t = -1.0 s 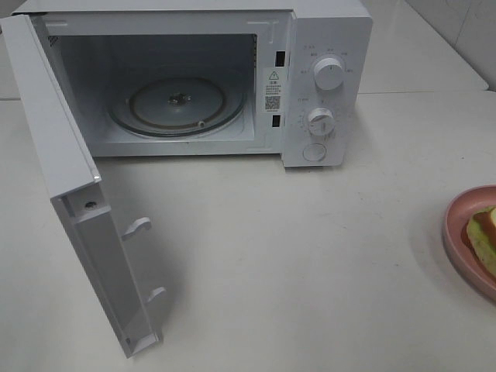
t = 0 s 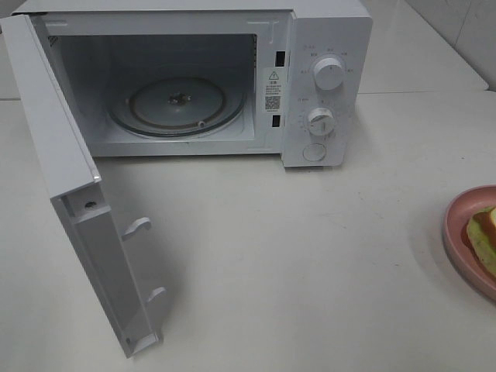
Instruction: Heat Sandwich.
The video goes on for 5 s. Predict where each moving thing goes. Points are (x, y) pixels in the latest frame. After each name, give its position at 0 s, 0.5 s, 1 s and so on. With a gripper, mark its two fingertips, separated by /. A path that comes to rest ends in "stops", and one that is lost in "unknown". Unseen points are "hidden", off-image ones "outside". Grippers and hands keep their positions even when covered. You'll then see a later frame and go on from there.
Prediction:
white microwave door: (73, 174) (73, 174) (73, 174) (73, 174) (73, 174) (73, 174) (92, 157) (142, 117) (161, 103) (161, 101) (161, 97)
black robot gripper: outside outside outside outside outside outside (33, 157)/(26, 139) (94, 140)/(81, 103) (157, 122)/(138, 81) (210, 111)/(185, 73) (253, 104)/(225, 68)

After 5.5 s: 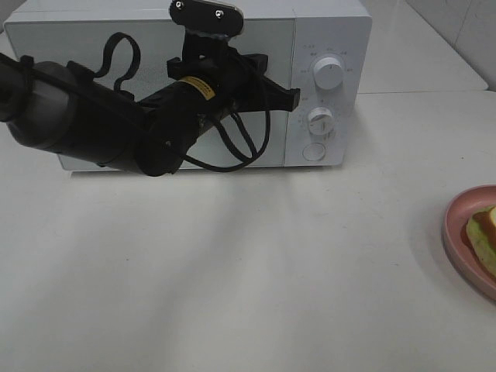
black robot gripper: (297, 98)/(265, 63) (295, 100)/(264, 65) (261, 110)/(233, 81) (227, 174)/(231, 148) (207, 209)/(210, 191) (178, 226)/(171, 202) outside outside outside outside outside

